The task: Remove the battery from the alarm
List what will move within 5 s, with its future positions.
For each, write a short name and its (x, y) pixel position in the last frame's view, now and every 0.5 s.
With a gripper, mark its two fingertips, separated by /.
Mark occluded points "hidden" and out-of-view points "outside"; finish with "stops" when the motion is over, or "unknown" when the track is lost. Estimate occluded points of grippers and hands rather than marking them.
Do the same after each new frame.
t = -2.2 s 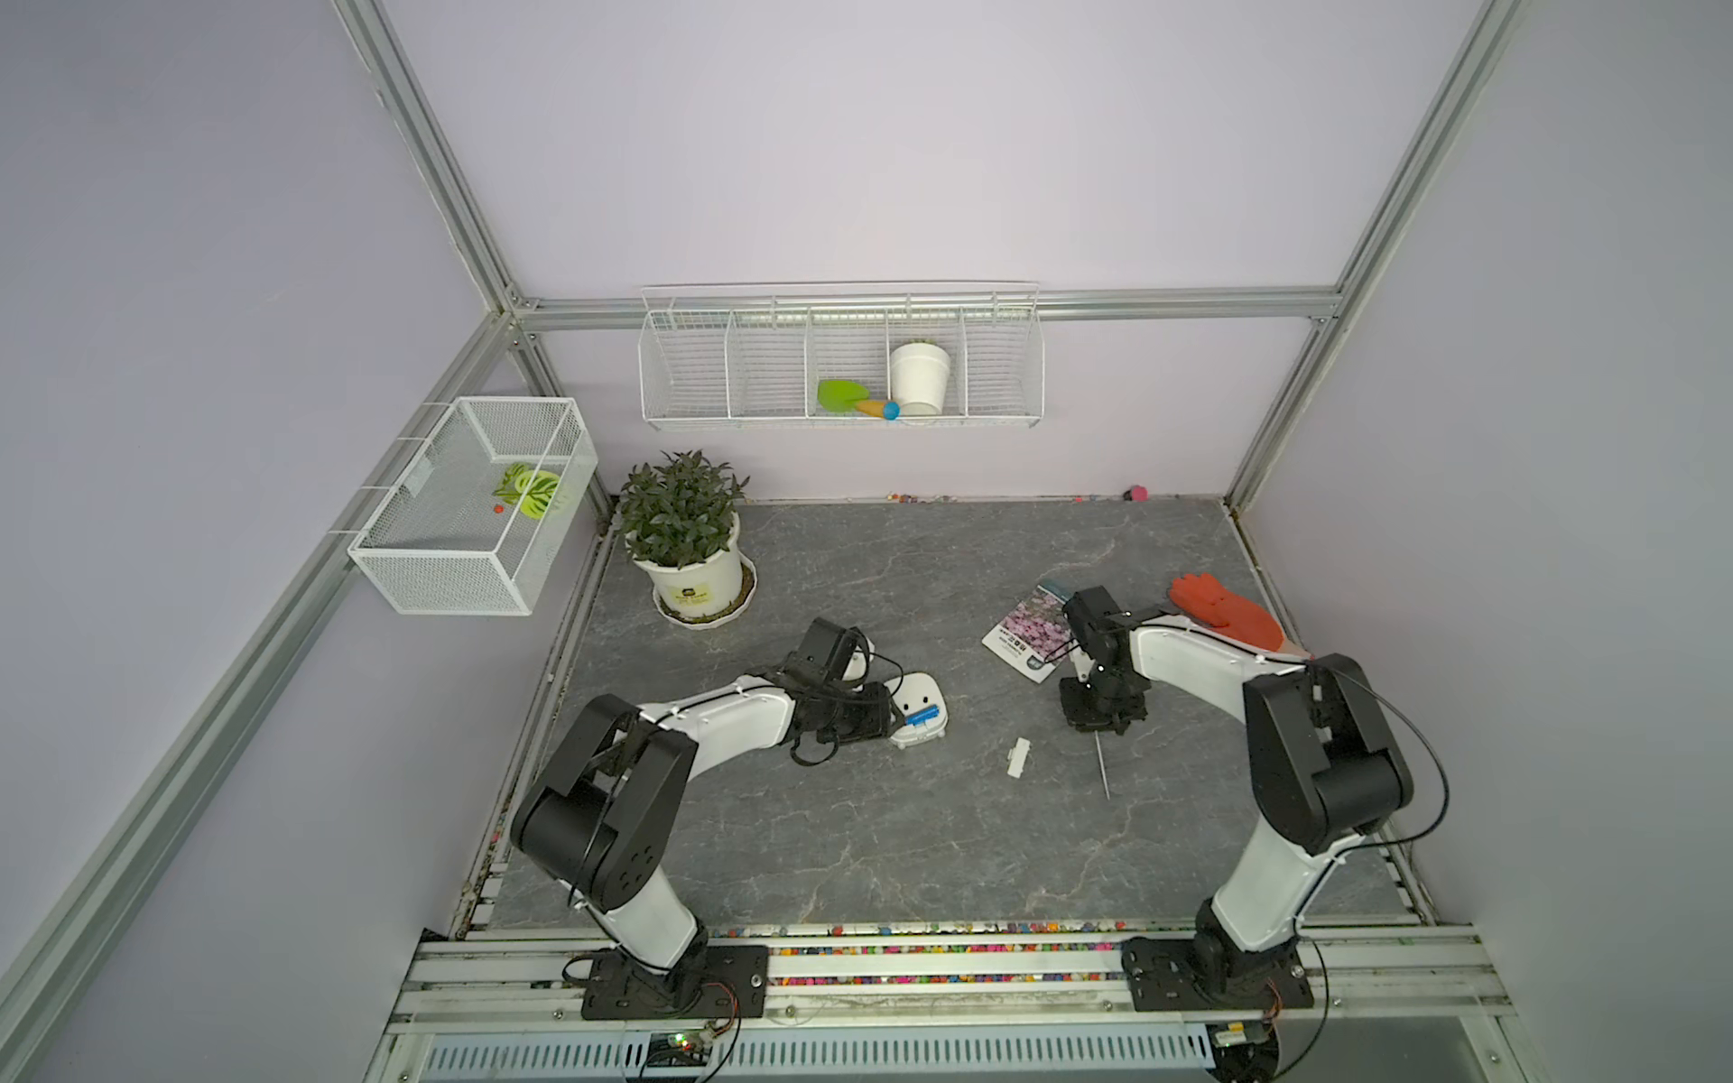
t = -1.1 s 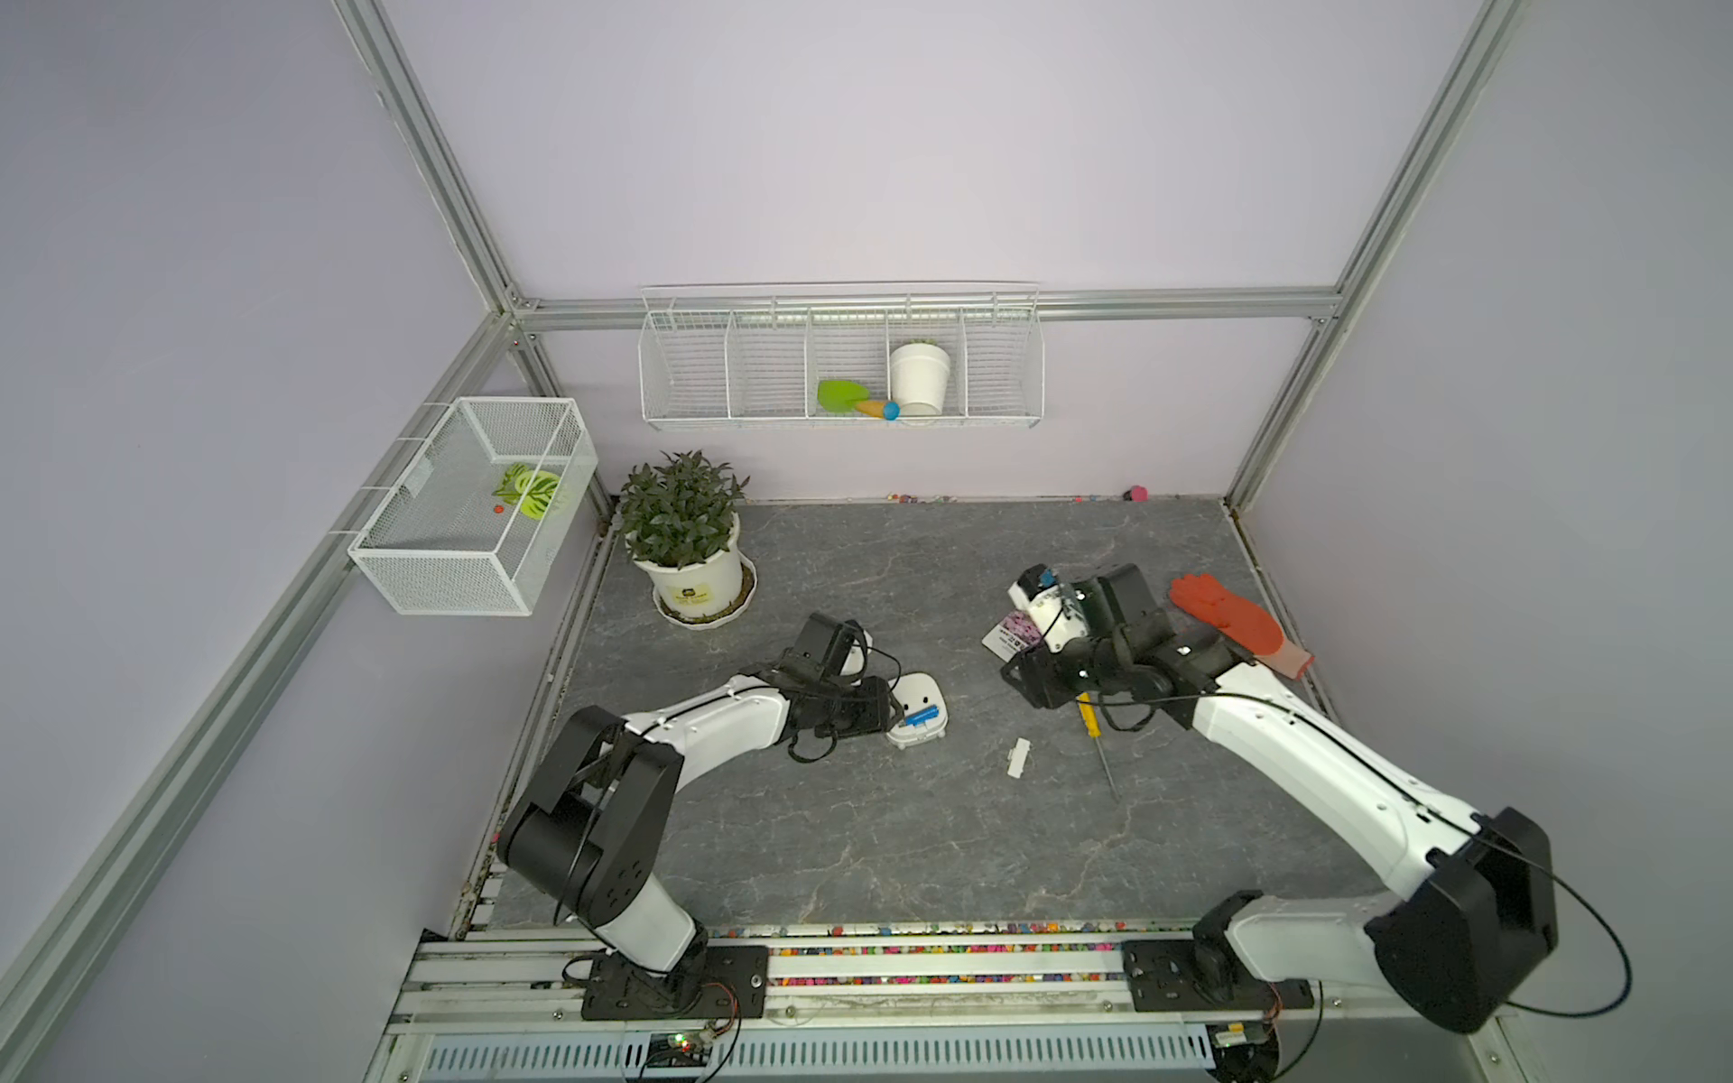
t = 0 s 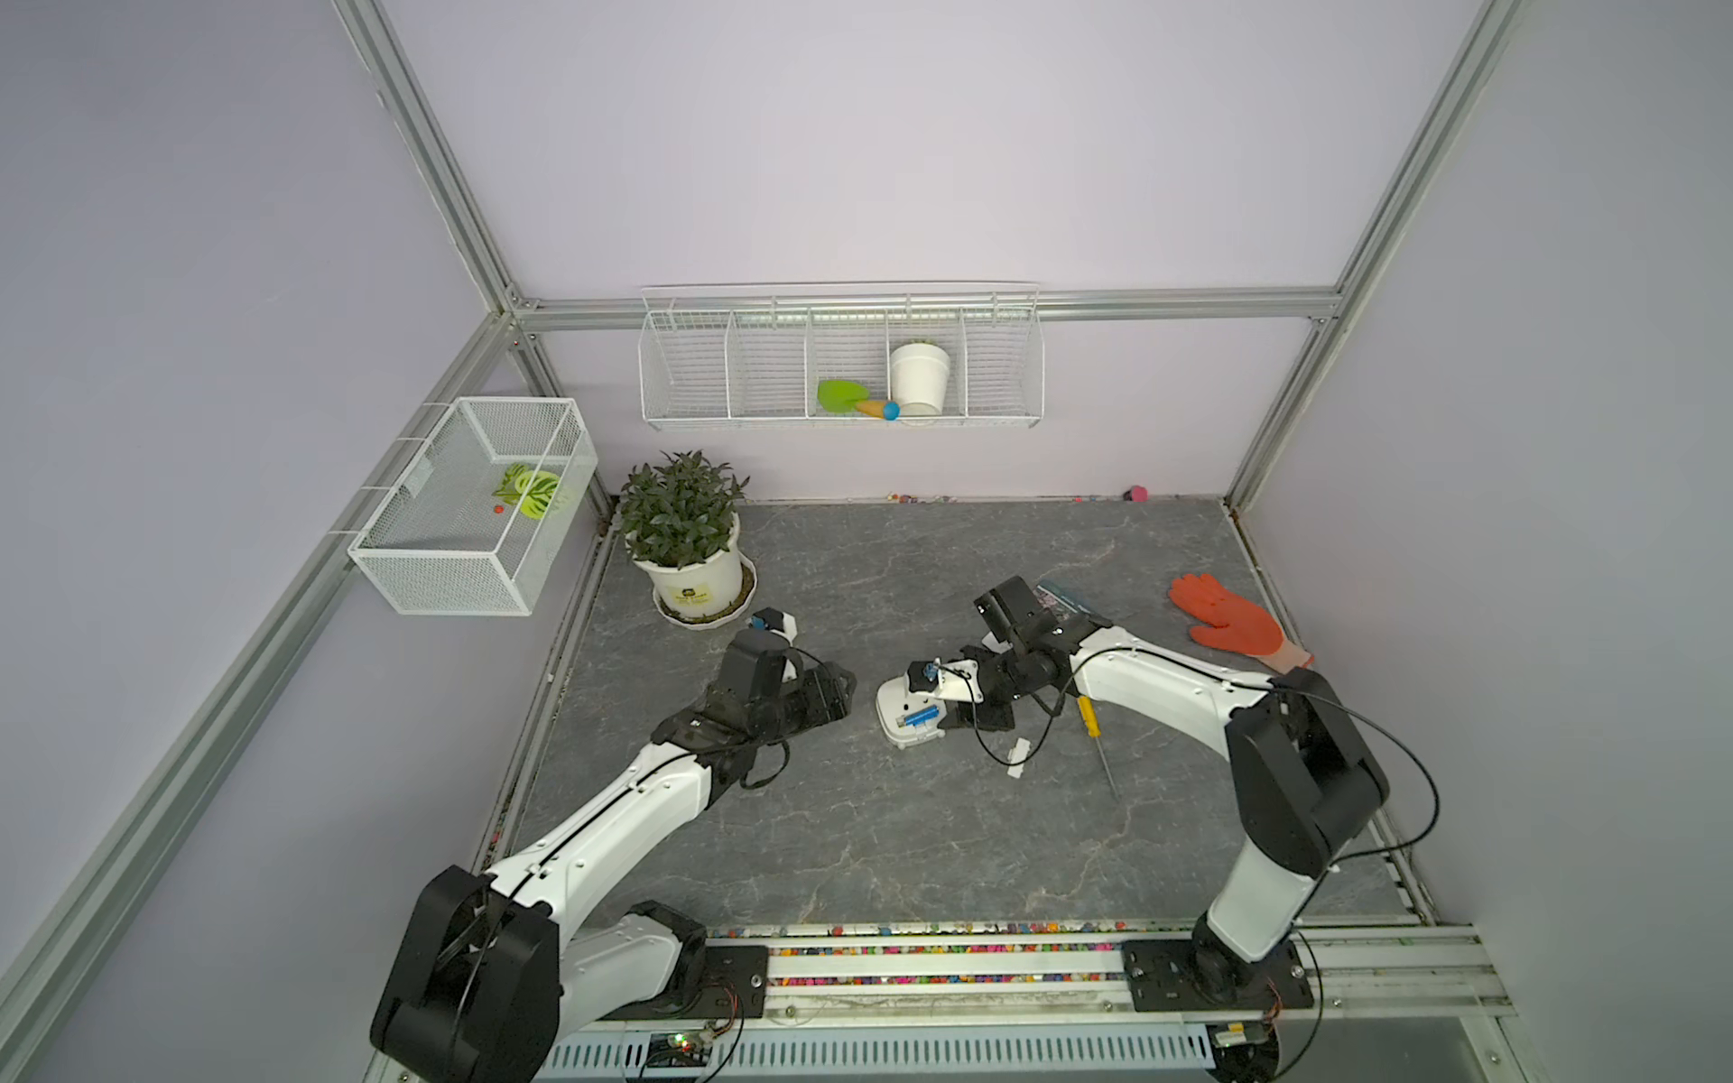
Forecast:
blue battery: (918, 717) (918, 717) (918, 717) (916, 716) (922, 699) (975, 685) hidden hidden hidden hidden hidden
robot's left gripper: (809, 693)/(853, 679) (806, 698)/(851, 683) (803, 699)/(849, 684) (802, 700)/(849, 685) (802, 700)/(849, 685) (801, 693)/(849, 678) (811, 681)/(859, 667) (820, 670)/(869, 657) (865, 645)/(905, 638) (891, 663)/(922, 657) (884, 694)/(914, 685)
robot's right gripper: (941, 726)/(937, 697) (936, 722)/(932, 696) (935, 727)/(931, 706) (936, 724)/(933, 710) (937, 720)/(934, 710) (986, 678)/(991, 668) (1047, 741)/(1057, 737) (1049, 751)/(1063, 748) (990, 732)/(1034, 722) (911, 753)/(941, 757) (914, 728)/(943, 733)

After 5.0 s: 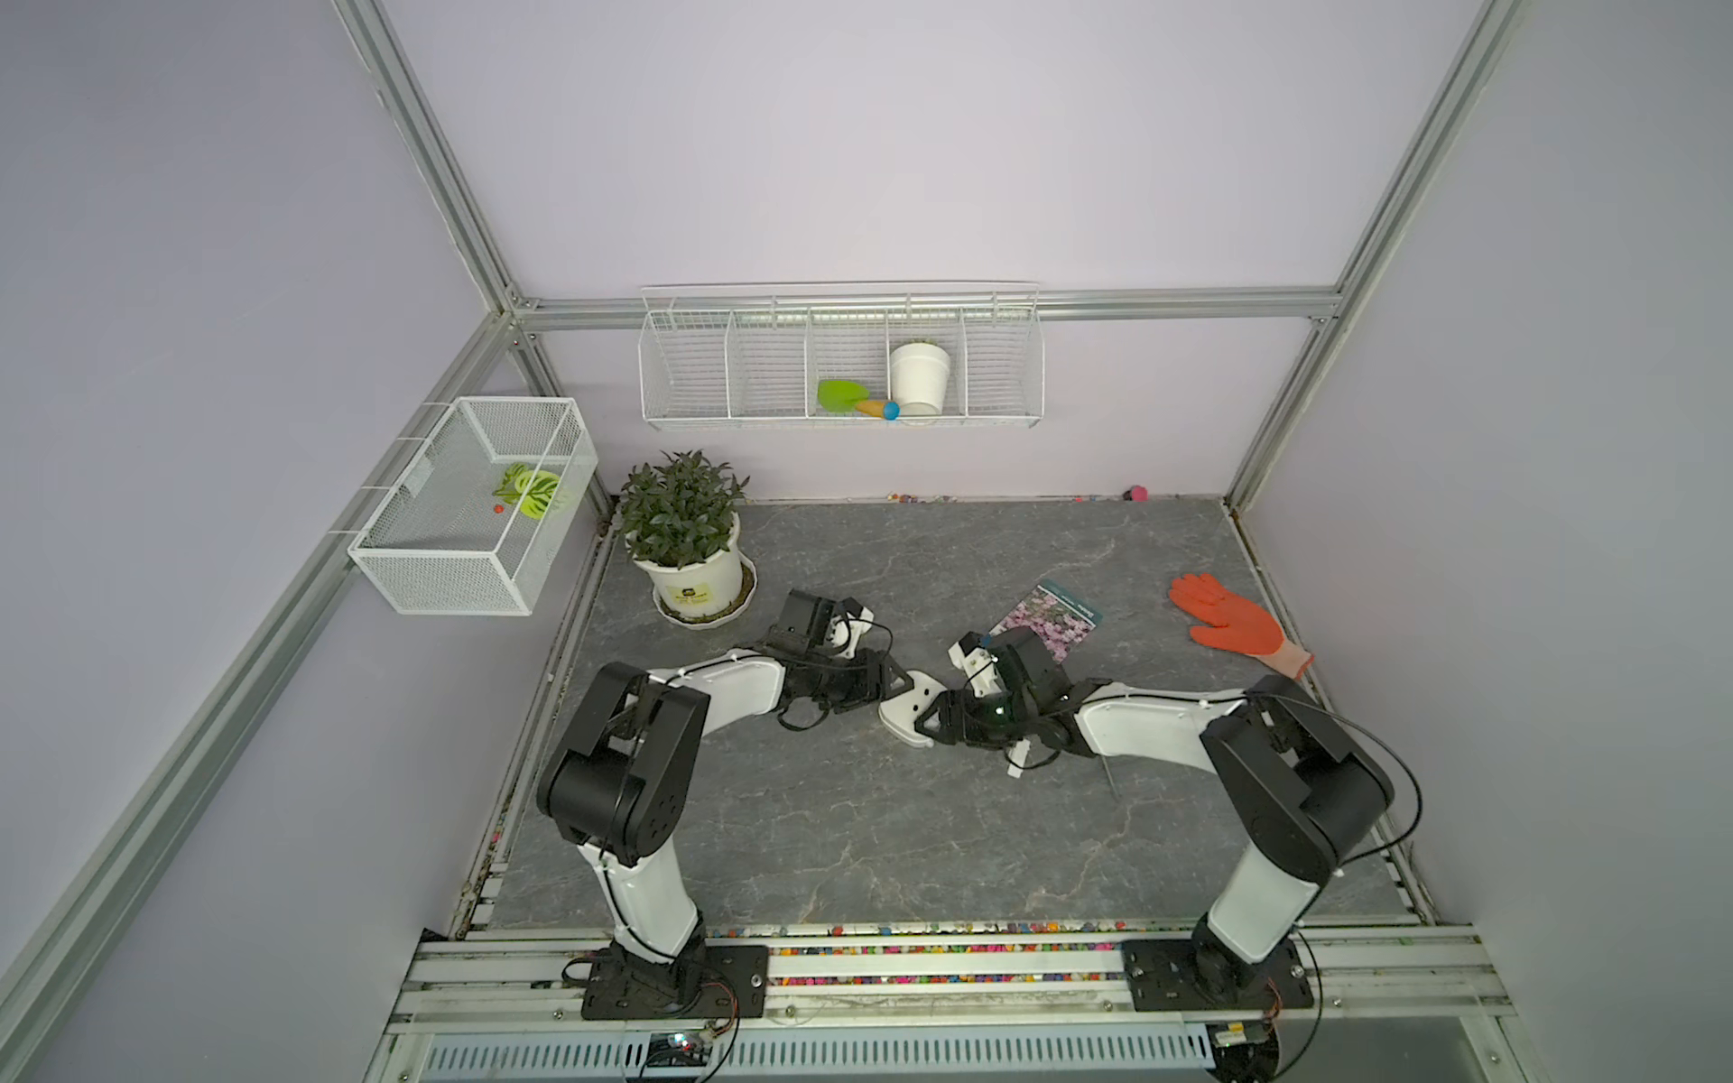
white battery cover: (1018, 758) (1018, 758) (1018, 758) (1018, 758) (1018, 758) (1018, 758) (1016, 758) (1018, 758) (1020, 754) (1022, 722) (1049, 663)
robot's left gripper: (883, 695)/(913, 686) (879, 724)/(908, 712) (867, 705)/(898, 693) (873, 687)/(902, 674) (899, 724)/(928, 711) (893, 704)/(926, 693) (884, 708)/(919, 697) (883, 710)/(918, 699) (882, 711)/(917, 701) (879, 675)/(915, 671) (917, 670)/(954, 685)
robot's right gripper: (915, 726)/(944, 731) (918, 711)/(947, 713) (949, 706)/(982, 706) (1004, 742)/(1035, 742) (1018, 749)/(1044, 749) (1008, 748)/(1029, 747) (1002, 750)/(1020, 749) (1004, 753)/(1017, 752) (1007, 753)/(1013, 753) (1014, 706)/(1019, 707) (1051, 646)/(1055, 649)

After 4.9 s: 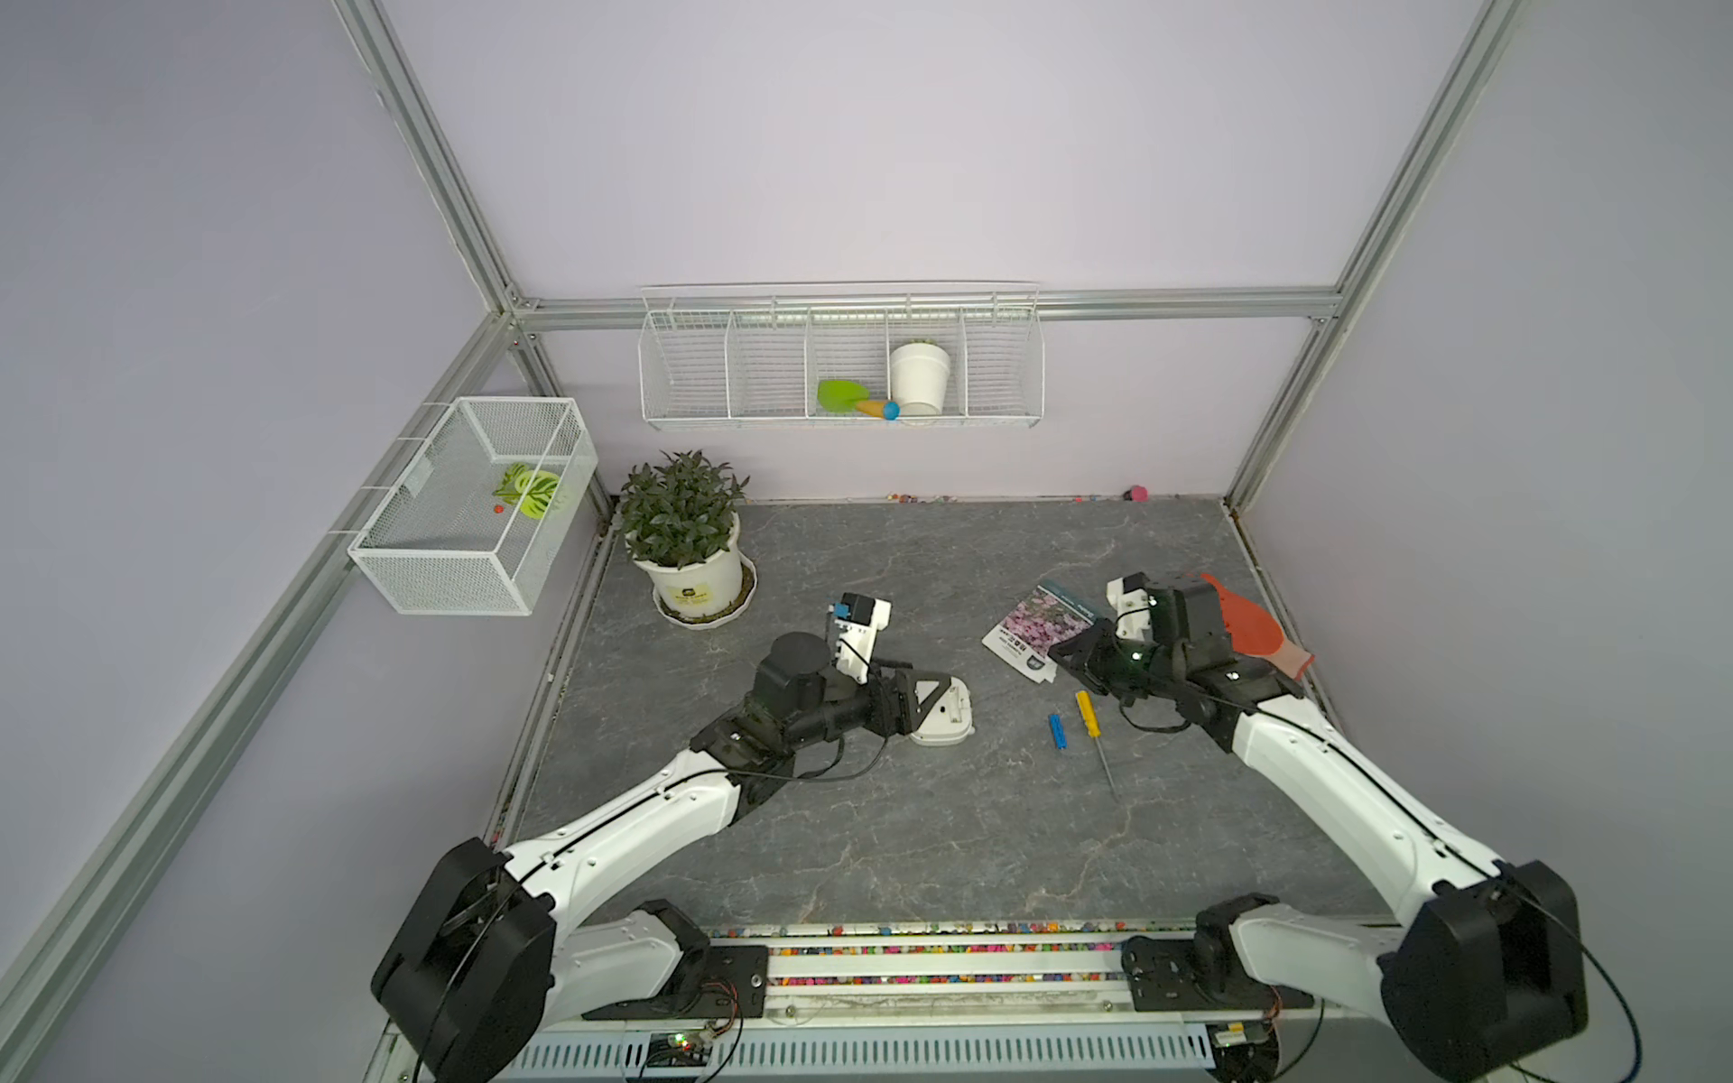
robot's left gripper: (910, 667)/(947, 679) (965, 666)/(1006, 692) (1012, 645)/(1046, 667) (1031, 655)/(1056, 673) (1049, 656)/(1064, 667) (1052, 662)/(1060, 667) (1050, 664)/(1052, 665) (1017, 668)/(1019, 670) (1008, 690)/(1009, 692) stops
robot's right gripper: (1049, 651)/(1053, 655) (1051, 640)/(1054, 645) (1055, 636)/(1058, 641) (1056, 636)/(1058, 642) (1056, 639)/(1058, 645) (1057, 640)/(1060, 646) (1059, 635)/(1067, 652) (1078, 653)/(1087, 679) (1067, 664)/(1074, 692) (1042, 668)/(1048, 690) (1038, 673)/(1040, 682)

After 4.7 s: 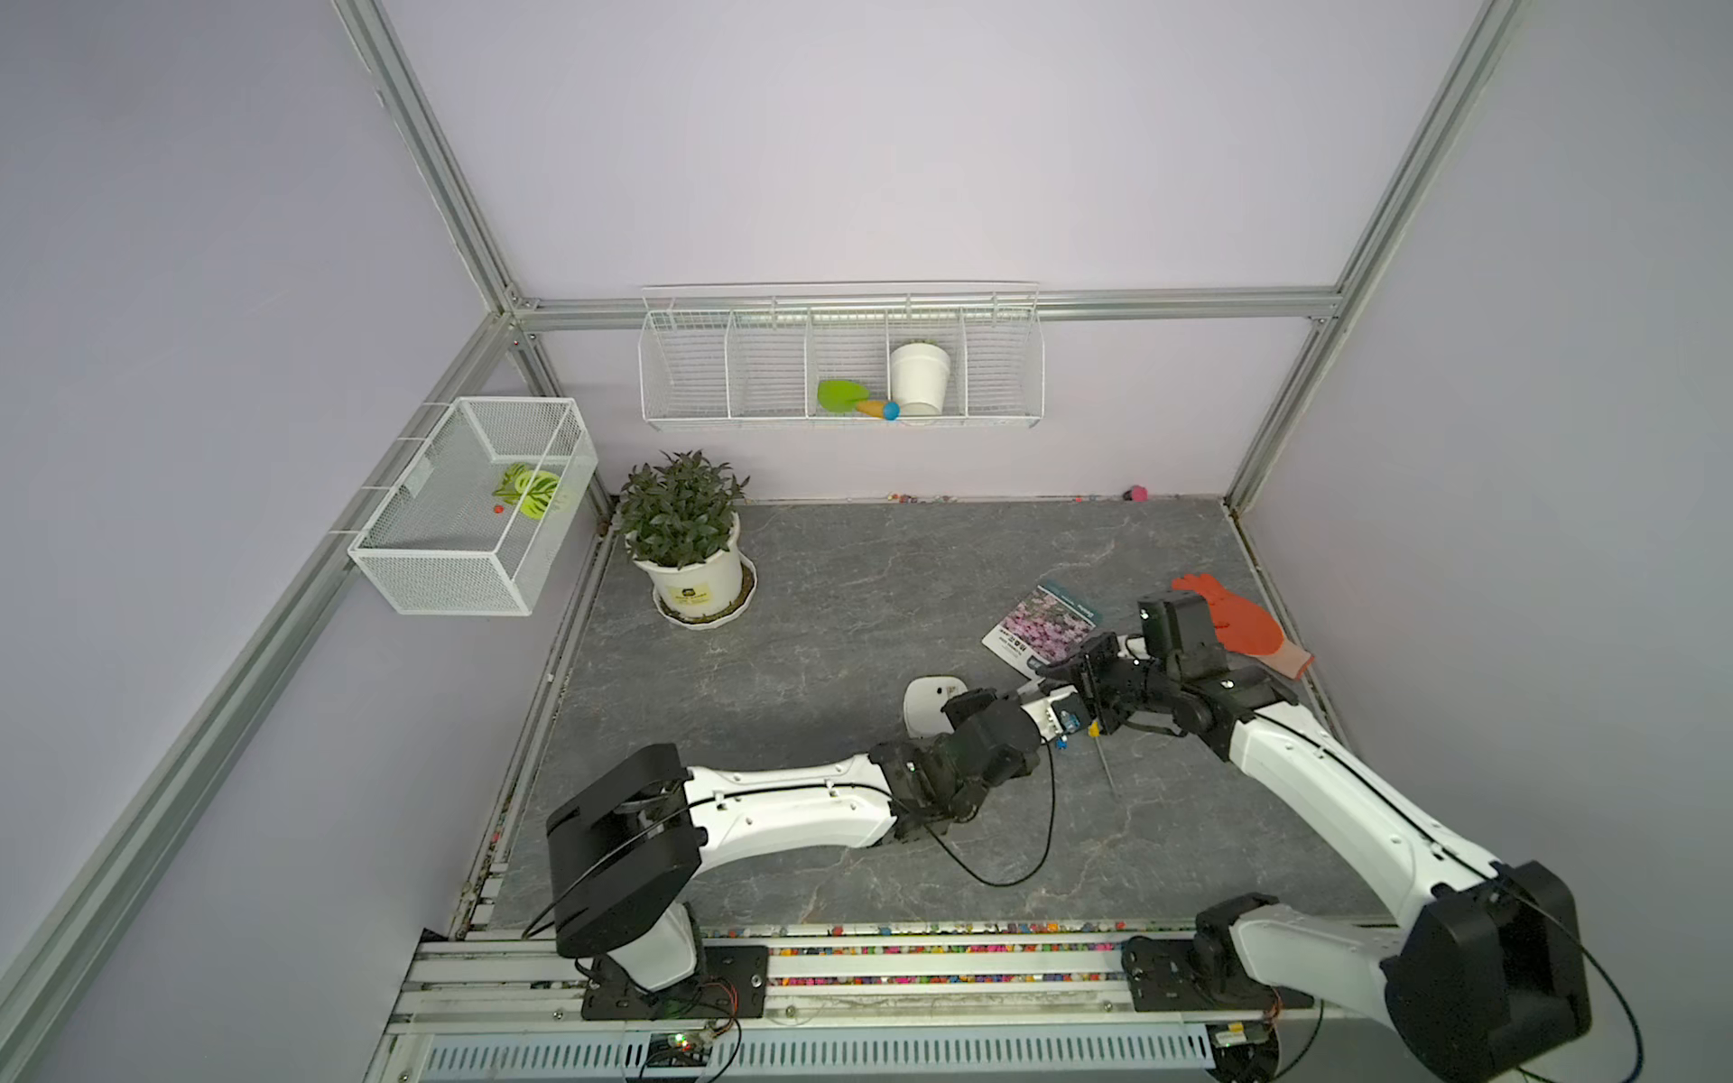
white battery cover: (1032, 688) (1033, 687) (1049, 675) (1015, 687) (990, 699) (988, 696) (982, 681) (969, 658) stops
robot's left gripper: (1015, 695)/(1016, 697) (1013, 693)/(1017, 703) (957, 662)/(991, 704) (923, 653)/(956, 688) (969, 697)/(981, 729) (981, 711)/(984, 719) (976, 705)/(977, 706) (971, 680)/(972, 680) stops
robot's right gripper: (1038, 670)/(1043, 688) (1039, 676)/(1039, 679) (1063, 654)/(1064, 656) (1011, 659)/(1012, 659) (985, 678)/(985, 677) (984, 678)/(984, 676) (1023, 657)/(1026, 641) (1012, 640)/(1010, 642) (986, 652)/(985, 655) stops

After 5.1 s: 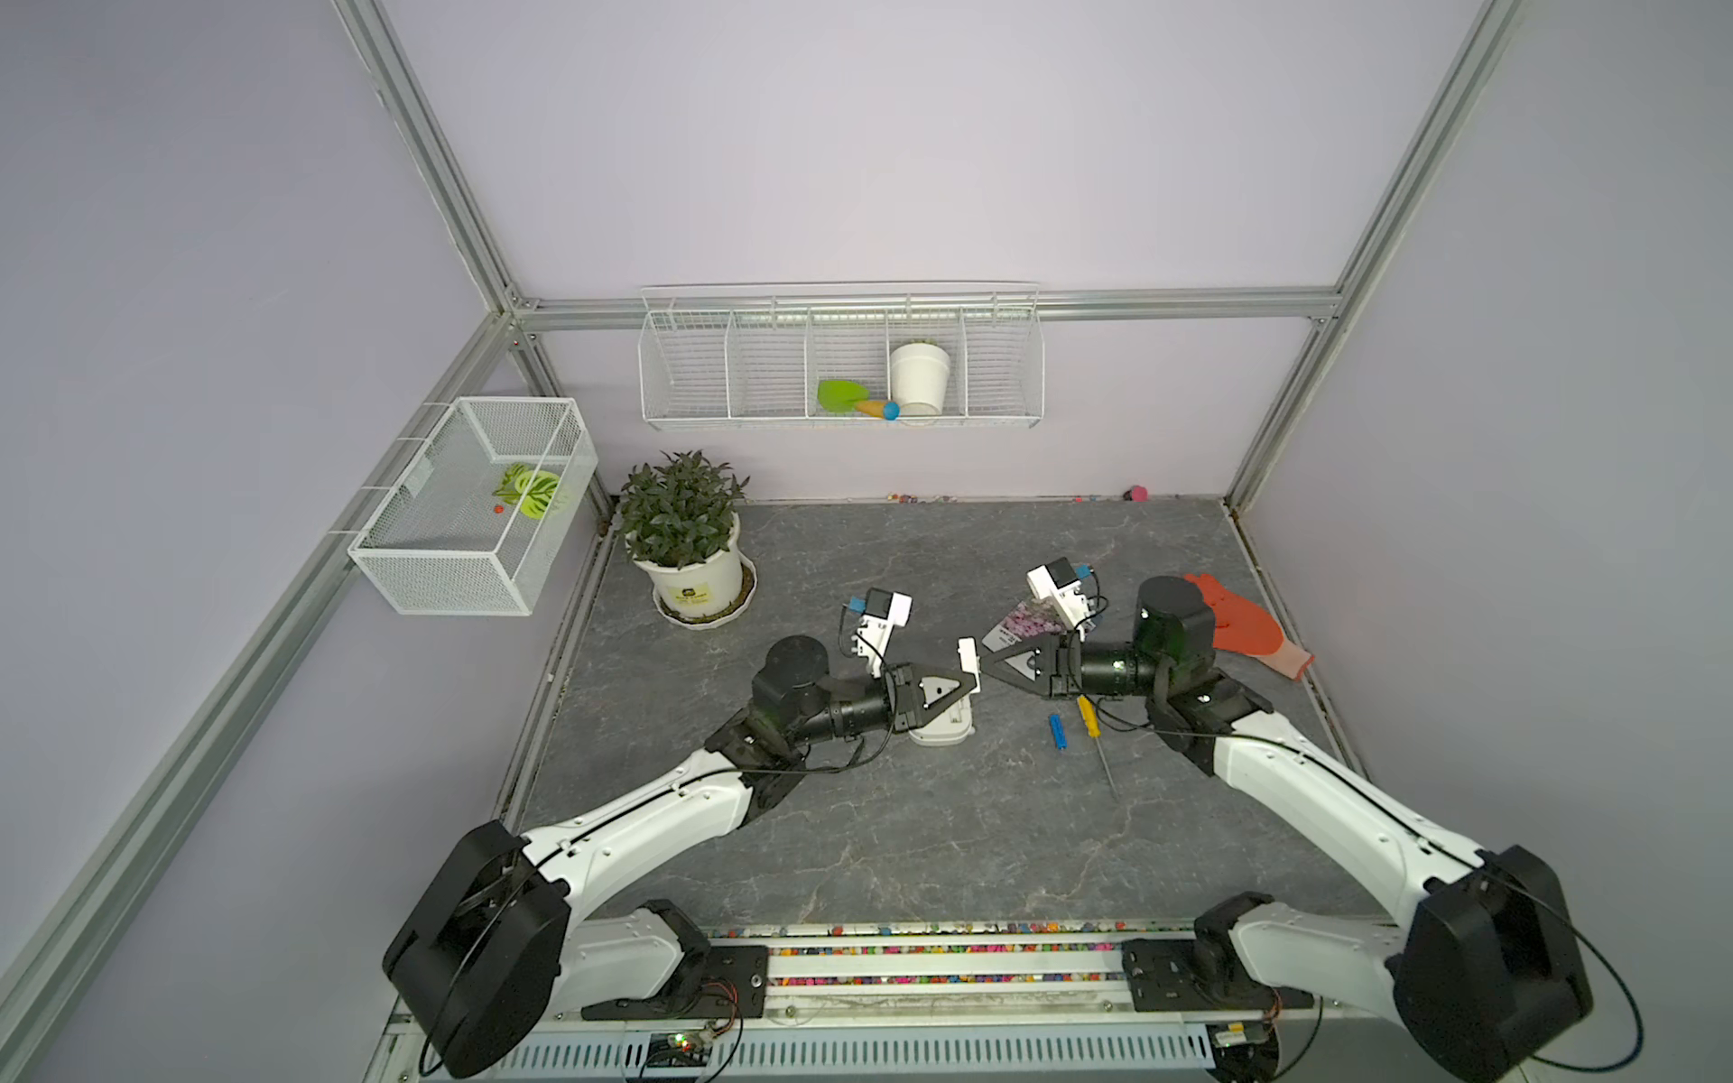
white battery cover: (969, 661) (973, 667) (972, 677) (968, 691) (964, 695) stops
robot's left gripper: (971, 681)/(972, 681) (963, 682)/(974, 682) (879, 662)/(899, 654) (880, 706)/(901, 693) (898, 709)/(913, 698) (905, 712)/(919, 702) stops
robot's right gripper: (979, 664)/(979, 665) (981, 667)/(982, 667) (985, 685)/(986, 686) (978, 693)/(979, 694) stops

